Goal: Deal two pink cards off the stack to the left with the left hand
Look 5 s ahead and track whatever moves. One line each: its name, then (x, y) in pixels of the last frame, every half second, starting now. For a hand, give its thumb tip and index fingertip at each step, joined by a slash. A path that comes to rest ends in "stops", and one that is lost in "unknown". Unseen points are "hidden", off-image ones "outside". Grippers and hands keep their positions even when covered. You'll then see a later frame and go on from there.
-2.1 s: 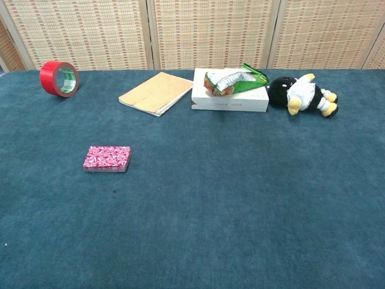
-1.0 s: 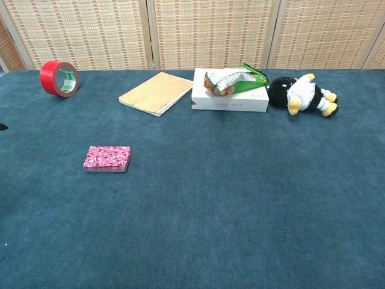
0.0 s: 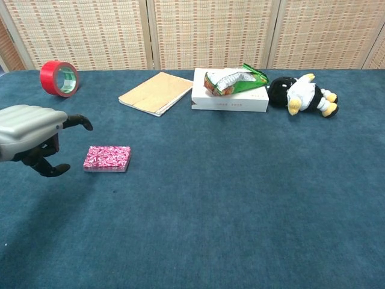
pink patterned playing card: (107, 157) (107, 157) (107, 157) (107, 157) (107, 158) (91, 153) (28, 154) (2, 171) (10, 183) (10, 183) hidden
left robot hand: (69, 167)/(91, 129) (92, 170)/(105, 132) (103, 173)/(114, 141) (107, 171)/(115, 145) (108, 171)/(115, 148) (91, 166)/(100, 143) (26, 169)/(39, 143) (0, 184)/(10, 156) (1, 186)/(17, 153) (42, 177)/(61, 144) (82, 173)/(97, 144)

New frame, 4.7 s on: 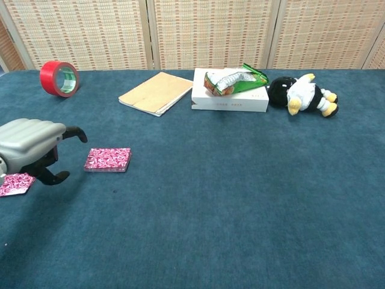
pink patterned playing card: (108, 159) (108, 159) (108, 159) (108, 159) (107, 156) (86, 145) (47, 144) (43, 148) (44, 148) (46, 151) (46, 151)
left robot hand: (69, 173)/(85, 141) (91, 173)/(104, 145) (97, 174)/(109, 148) (102, 174)/(113, 149) (101, 170)/(112, 146) (80, 158)/(92, 136) (41, 156)/(54, 135) (37, 159)/(50, 138) (38, 160)/(51, 139) (38, 161)/(55, 132) (38, 146)/(55, 119)

